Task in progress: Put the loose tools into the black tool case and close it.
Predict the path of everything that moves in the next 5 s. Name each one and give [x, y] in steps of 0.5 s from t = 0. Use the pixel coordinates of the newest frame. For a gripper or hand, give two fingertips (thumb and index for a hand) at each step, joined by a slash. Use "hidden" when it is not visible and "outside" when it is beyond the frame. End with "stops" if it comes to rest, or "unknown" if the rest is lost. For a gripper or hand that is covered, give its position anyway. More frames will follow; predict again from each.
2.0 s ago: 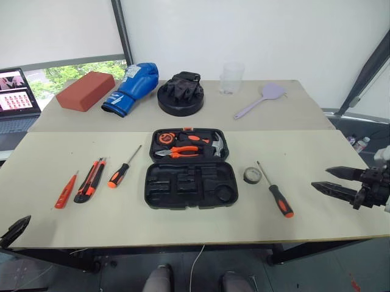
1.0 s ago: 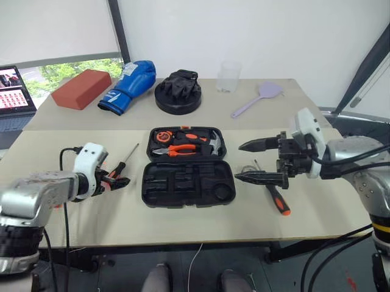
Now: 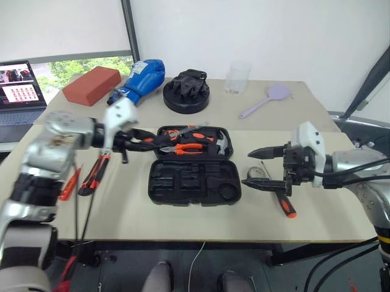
black and orange screwdriver: [171, 135] [186, 167] [186, 166] [186, 165] [184, 166] [183, 167] [185, 164] [183, 165] stops
black and orange screwdriver: [279, 192] [277, 190] [277, 190] [277, 190] [275, 189] [273, 189] [273, 187] [272, 187] [258, 142] [224, 158] [199, 169]
orange voltage tester pen: [71, 184] [68, 185] [68, 185] [68, 185] [66, 186] [64, 187] [68, 184] [66, 186] [62, 189] stops
orange and black utility knife: [94, 175] hidden hidden hidden hidden [88, 178] [92, 175] [90, 176] [86, 178] stops
roll of black tape: [256, 175] [254, 173] [254, 173] [253, 173] [252, 173] [250, 173] [250, 171] stops
black tool case: [194, 167] [193, 166] [192, 166] [191, 165] [190, 165] [188, 165] [190, 164] [189, 164] stops
left gripper: [156, 136]/[160, 146] [174, 163]/[171, 170] [179, 162]/[176, 168] [185, 161]/[182, 166] [173, 145]/[176, 156] [161, 129]/[170, 146] [160, 163]/[163, 196] [159, 161]/[161, 190] [144, 164]/[148, 193] [144, 161]/[148, 189] [144, 158]/[149, 187]
right gripper: [247, 155]/[241, 181] [252, 153]/[241, 177] [254, 151]/[243, 175] [254, 149]/[243, 174] [265, 154]/[251, 175] [276, 159]/[259, 177] [294, 179]/[275, 189] [285, 189]/[268, 193] [258, 141]/[257, 148] [230, 155]/[228, 163] [209, 165]/[206, 173]

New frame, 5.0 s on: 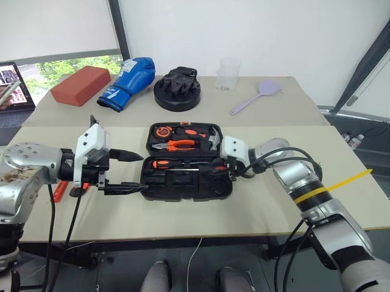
orange voltage tester pen: [62, 186] [62, 187] [62, 187] [61, 186] [60, 186] [62, 184] [59, 186] [62, 183] [68, 181] [148, 175] [172, 172]
left gripper: [144, 158]/[149, 187] [144, 158]/[149, 186] [142, 160]/[146, 187] [132, 165]/[138, 192] [93, 183]/[108, 200] [39, 203]/[66, 206] [50, 181]/[70, 182] [61, 175]/[75, 177] [71, 177]/[76, 176] [150, 171]/[149, 176] [174, 169]/[171, 176]
right gripper: [209, 165]/[206, 173] [206, 164]/[202, 173] [197, 164]/[196, 169] [195, 163]/[194, 168] [196, 151]/[195, 162] [210, 144]/[209, 169] [209, 147]/[207, 174] [216, 145]/[212, 173] [227, 149]/[221, 176] [236, 160]/[229, 186] [239, 159]/[229, 185]
human hand: [10, 97]/[12, 86] [35, 110]/[48, 101] [42, 106]/[54, 100] [43, 106]/[55, 100] [40, 106]/[53, 100] [45, 105]/[57, 100] outside outside outside outside outside

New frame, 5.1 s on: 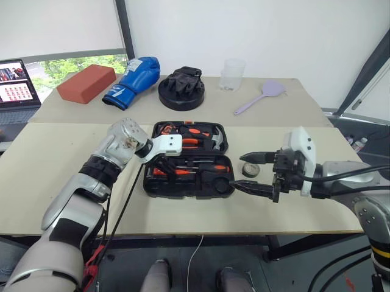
orange voltage tester pen: [174, 172] [173, 172] [171, 173] [171, 173] [171, 173] [165, 174] [171, 172] stops
orange and black utility knife: hidden hidden hidden [90, 171] [92, 170] [84, 176] [91, 171] [90, 171] [106, 159] [149, 161] [179, 184]
roll of black tape: [250, 170] [250, 170] [249, 169] [249, 169] [250, 170] [242, 168] hidden hidden [251, 170] stops
left gripper: [175, 169]/[172, 176] [175, 170]/[172, 176] [174, 172]/[171, 176] [169, 170]/[167, 175] [169, 171]/[166, 175] [115, 153]/[129, 164] [54, 187]/[80, 189] [83, 172]/[98, 174] [99, 163]/[109, 166] [139, 160]/[141, 171] [169, 178]/[166, 191]
right gripper: [239, 158]/[229, 183] [238, 157]/[227, 182] [236, 158]/[225, 181] [234, 158]/[224, 181] [233, 157]/[222, 181] [221, 157]/[214, 181] [206, 158]/[204, 185] [206, 160]/[204, 187] [211, 158]/[207, 185] [219, 162]/[214, 189] [227, 164]/[218, 190]

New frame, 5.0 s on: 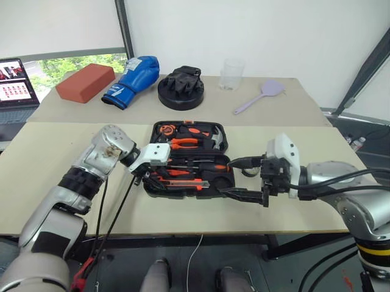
roll of black tape: [250, 169] [249, 169] [250, 169] [250, 169] [251, 170] [251, 170] [250, 169] [249, 169] [248, 168] [246, 167] [234, 163]
left gripper: [168, 178]/[166, 190] [172, 175]/[168, 193] [172, 181]/[169, 185] [175, 179]/[172, 182] [187, 172]/[184, 177] [196, 179]/[193, 183] [187, 166]/[186, 177] [177, 152]/[179, 171] [168, 141]/[172, 167] [168, 154]/[169, 184] [168, 161]/[168, 190]
right gripper: [227, 164]/[218, 190] [227, 165]/[218, 191] [227, 165]/[218, 190] [227, 164]/[217, 189] [226, 163]/[218, 189] [228, 162]/[218, 188] [238, 161]/[228, 183] [250, 159]/[238, 179] [257, 159]/[245, 176] [241, 164]/[235, 178] [232, 164]/[228, 170]

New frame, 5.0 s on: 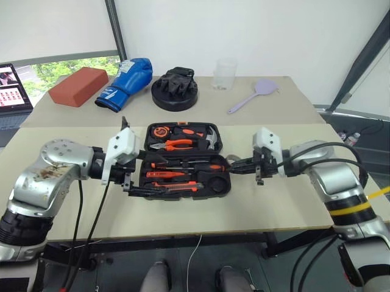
black and orange screwdriver: [179, 163] [184, 162] [185, 162] [184, 162] [183, 162] [185, 164] [185, 173] [184, 178] [184, 178] [182, 178] [183, 174]
black and orange screwdriver: [194, 168] [199, 167] [199, 167] [199, 167] [198, 167] [200, 169] [201, 178] [199, 184] [199, 183] [198, 183] [198, 178]
orange voltage tester pen: [167, 175] [171, 173] [172, 173] [172, 173] [171, 173] [173, 175] [173, 186] [171, 192] [171, 191] [170, 192] [171, 187]
orange and black utility knife: [175, 187] [179, 186] [180, 186] [180, 186] [179, 186] [181, 189] [182, 200] [180, 207] [180, 206] [179, 207] [180, 201]
roll of black tape: [233, 162] [221, 181] [222, 183] [223, 183] [221, 184] [224, 186] [228, 196] [226, 202] [226, 201] [225, 202] [225, 195]
black tool case: [185, 162] [189, 161] [190, 161] [189, 161] [188, 161] [190, 163] [192, 172] [190, 178] [190, 177] [189, 178] [189, 171]
left gripper: [168, 161]/[168, 190] [169, 163]/[170, 192] [168, 162]/[170, 191] [166, 160]/[166, 190] [158, 162]/[158, 185] [133, 173]/[132, 176] [147, 186]/[147, 190] [143, 186]/[142, 189] [148, 154]/[148, 158] [153, 151]/[153, 156] [149, 148]/[149, 153]
right gripper: [232, 164]/[227, 170] [218, 181]/[214, 190] [219, 178]/[215, 199] [221, 183]/[214, 203] [228, 175]/[224, 189] [246, 168]/[246, 170] [240, 187]/[240, 191] [241, 184]/[238, 188] [234, 146]/[224, 152] [219, 148]/[218, 152] [222, 143]/[222, 148]

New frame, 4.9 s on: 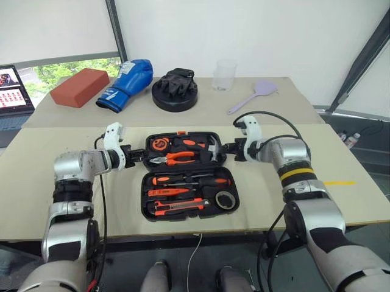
black and orange screwdriver: [182, 178] [187, 158] hidden hidden hidden hidden hidden hidden hidden hidden hidden
black and orange screwdriver: [197, 182] [202, 162] hidden hidden hidden hidden hidden hidden hidden hidden hidden
orange voltage tester pen: [170, 192] [176, 169] hidden hidden hidden hidden hidden hidden hidden hidden hidden
orange and black utility knife: [179, 206] [185, 181] [182, 178] hidden hidden hidden hidden hidden hidden hidden hidden
roll of black tape: [225, 200] [227, 176] [225, 174] hidden hidden hidden hidden hidden hidden hidden hidden
black tool case: [188, 177] [193, 149] [194, 163] [200, 165] [205, 165] [207, 172] [206, 172] [208, 173] [204, 173] stops
left gripper: [148, 151]/[148, 157] [152, 133]/[151, 138] [130, 150]/[142, 159] [149, 134]/[152, 138] [170, 142]/[169, 145] [170, 162]/[169, 164] [209, 150]/[208, 153] [205, 155]/[204, 158] [208, 162]/[207, 165] stops
right gripper: [220, 147]/[220, 151] [232, 130]/[232, 135] [250, 147]/[241, 156] [237, 195]/[236, 199] [226, 184]/[226, 187] [245, 178]/[245, 181] [241, 168]/[241, 170] [235, 184]/[235, 187] [230, 182]/[230, 185] [238, 181]/[232, 189] [237, 179]/[230, 189]

